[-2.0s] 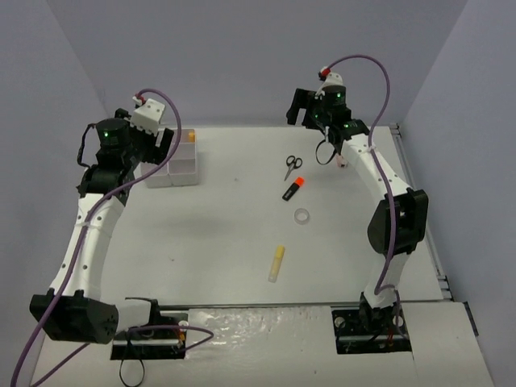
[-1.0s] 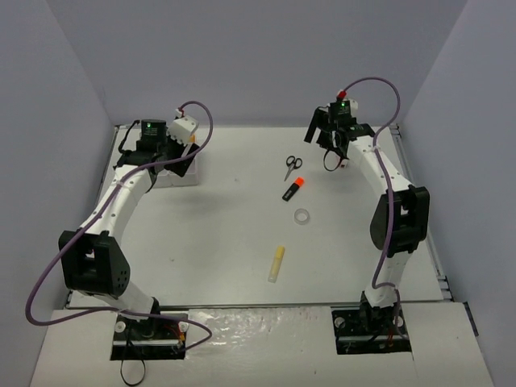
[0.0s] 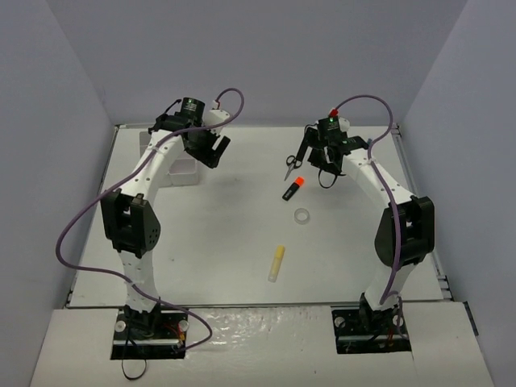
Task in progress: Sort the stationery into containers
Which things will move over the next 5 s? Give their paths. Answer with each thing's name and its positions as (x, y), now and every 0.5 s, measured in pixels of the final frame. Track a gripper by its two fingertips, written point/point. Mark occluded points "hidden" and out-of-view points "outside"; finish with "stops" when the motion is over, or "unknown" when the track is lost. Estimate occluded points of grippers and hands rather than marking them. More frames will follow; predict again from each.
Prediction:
black highlighter with orange cap: (293, 189) (293, 189) (293, 189) (295, 189) (296, 188) (284, 158) (249, 146) (231, 148) (226, 145) (224, 145) (220, 146)
robot's left gripper: (199, 155)/(216, 166) (179, 155)/(198, 170) (188, 180)/(207, 193) (183, 178)/(203, 191) (181, 176)/(201, 190) (191, 175)/(210, 186) (199, 129)/(217, 133) (206, 129)/(222, 129) (208, 138)/(223, 136) (213, 135)/(221, 134) (216, 135)/(219, 135)
robot's right gripper: (299, 160)/(324, 170) (277, 169)/(302, 174) (286, 183)/(308, 190) (291, 185)/(312, 192) (296, 185)/(301, 187) (281, 155)/(288, 156) (246, 132)/(253, 127) (225, 147)/(231, 141) (220, 144)/(226, 139) (216, 145)/(222, 139) (214, 148)/(223, 140)

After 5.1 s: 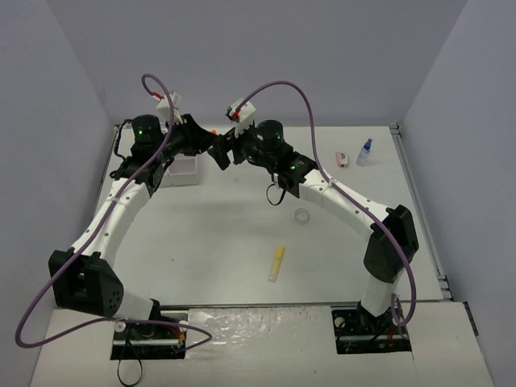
black highlighter with orange cap: (219, 146) (187, 119) (174, 127) (182, 139) (183, 143) (183, 143) (183, 143) (183, 143) (183, 143) hidden hidden
yellow highlighter: (277, 264) (277, 264) (277, 264) (277, 264) (277, 264) (277, 264) (277, 264) hidden (252, 206) (244, 149) (228, 153)
robot's left gripper: (213, 136)/(217, 136) (176, 97)/(181, 97) (173, 115)/(178, 116) (178, 132)/(186, 134) (162, 116)/(183, 120) (155, 126)/(180, 135) (143, 137)/(170, 146) (144, 140)/(171, 148) (164, 149)/(189, 159) (196, 137)/(217, 146) (206, 132)/(226, 134)
robot's right gripper: (208, 152)/(229, 135) (223, 146)/(249, 131) (246, 137)/(275, 124) (252, 139)/(281, 128) (271, 165)/(303, 165) (256, 251)/(287, 251) (259, 268)/(280, 270) (267, 260)/(271, 261) (254, 220)/(261, 218) (241, 155)/(249, 153) (227, 158)/(234, 155)

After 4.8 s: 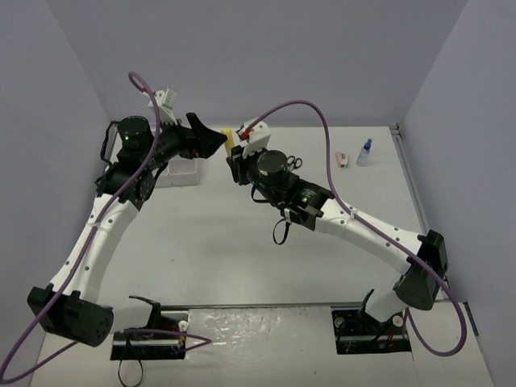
yellow highlighter: (231, 151) (224, 157) (220, 160) (203, 141) (184, 118) (181, 121) (178, 124) (177, 130) (182, 136) stops
robot's left gripper: (205, 134)/(226, 135) (210, 131)/(224, 132) (216, 138)/(221, 139) (210, 132)/(215, 133) (181, 101)/(188, 103) (165, 109)/(171, 110) (172, 98)/(178, 100) (178, 115)/(184, 117) (169, 114)/(190, 122) (168, 98)/(191, 108) (166, 129)/(190, 136)
robot's right gripper: (229, 157)/(236, 154) (221, 164)/(228, 160) (219, 166)/(226, 163) (207, 166)/(239, 151) (236, 157)/(269, 146) (267, 138)/(300, 133) (264, 131)/(296, 127) (268, 130)/(300, 127) (289, 133)/(319, 137) (311, 201)/(323, 202) (302, 212)/(312, 212)

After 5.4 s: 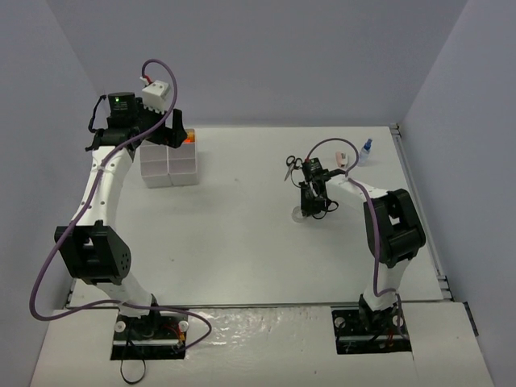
clear tape roll: (299, 214) (255, 172) (224, 158) (219, 158) (218, 158) hidden hidden hidden hidden hidden hidden
robot's left gripper: (163, 128)/(187, 136) (183, 142)/(200, 149) (207, 168)/(221, 171) (206, 158)/(218, 159) (214, 159)/(218, 160) (193, 154)/(198, 154) (144, 147)/(150, 148) (141, 153)/(147, 154) (147, 154)/(152, 155) (147, 153)/(152, 154) (148, 145)/(153, 148)
robot's right gripper: (305, 214)/(307, 214) (268, 178)/(270, 178) (225, 154)/(228, 154) (222, 156)/(224, 155) (222, 157)/(225, 156) (224, 161)/(242, 155) (247, 154)/(265, 150) (247, 155)/(265, 150) (262, 166)/(280, 163) (268, 161)/(286, 159) (267, 158)/(286, 155)

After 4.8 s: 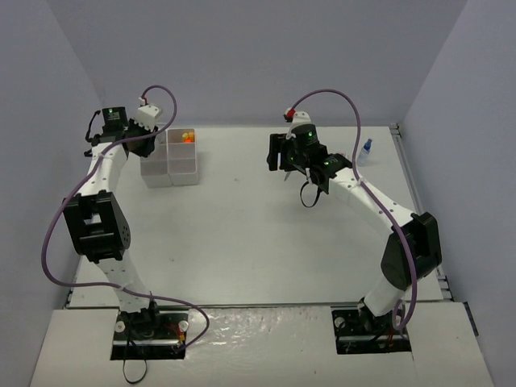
black-handled scissors: (292, 166) (292, 166) (292, 166) (292, 166) (292, 166) (292, 166) (292, 166) (292, 166) (287, 157) stops
robot's left gripper: (148, 146)/(153, 149) (147, 145)/(151, 149) (146, 149)/(150, 153) (150, 154)/(154, 158) (147, 148)/(151, 152) (142, 143)/(157, 158) (135, 125)/(156, 135) (135, 126)/(157, 132) (141, 145)/(162, 149) stops
robot's right gripper: (268, 160)/(287, 157) (266, 157)/(285, 155) (262, 152)/(280, 149) (260, 152)/(279, 149) (263, 154)/(281, 152) (265, 154)/(284, 152) (276, 150)/(293, 152) (294, 165)/(307, 167) (310, 162)/(317, 163) (289, 142)/(302, 143) (270, 152)/(282, 151)

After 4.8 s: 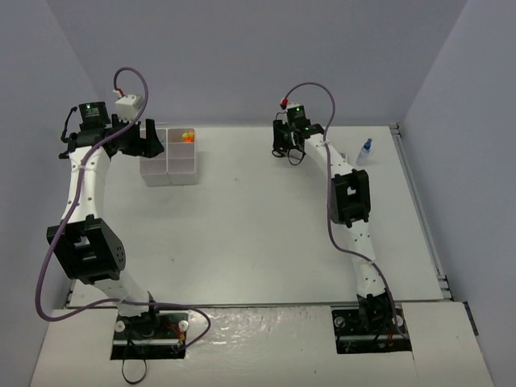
black-handled scissors: (285, 153) (285, 153) (284, 153) (289, 160) (294, 177) (295, 182) (290, 184) (273, 166) (220, 163) (193, 161) (192, 160)
robot's left gripper: (143, 146)/(163, 149) (143, 147)/(163, 151) (142, 147)/(163, 152) (142, 148)/(163, 152) (142, 145)/(163, 149) (143, 141)/(163, 145) (145, 137)/(165, 140) (146, 137)/(166, 140) (148, 139)/(167, 138) (170, 155)/(188, 153) (177, 155)/(188, 154)
robot's right gripper: (275, 148)/(286, 147) (267, 147)/(278, 145) (265, 154)/(273, 153) (274, 157)/(276, 157) (283, 177)/(285, 176) (281, 182)/(283, 181) (277, 185)/(278, 184) (259, 168)/(261, 167) (189, 164)/(191, 163) (179, 170)/(180, 169) (179, 170)/(180, 168)

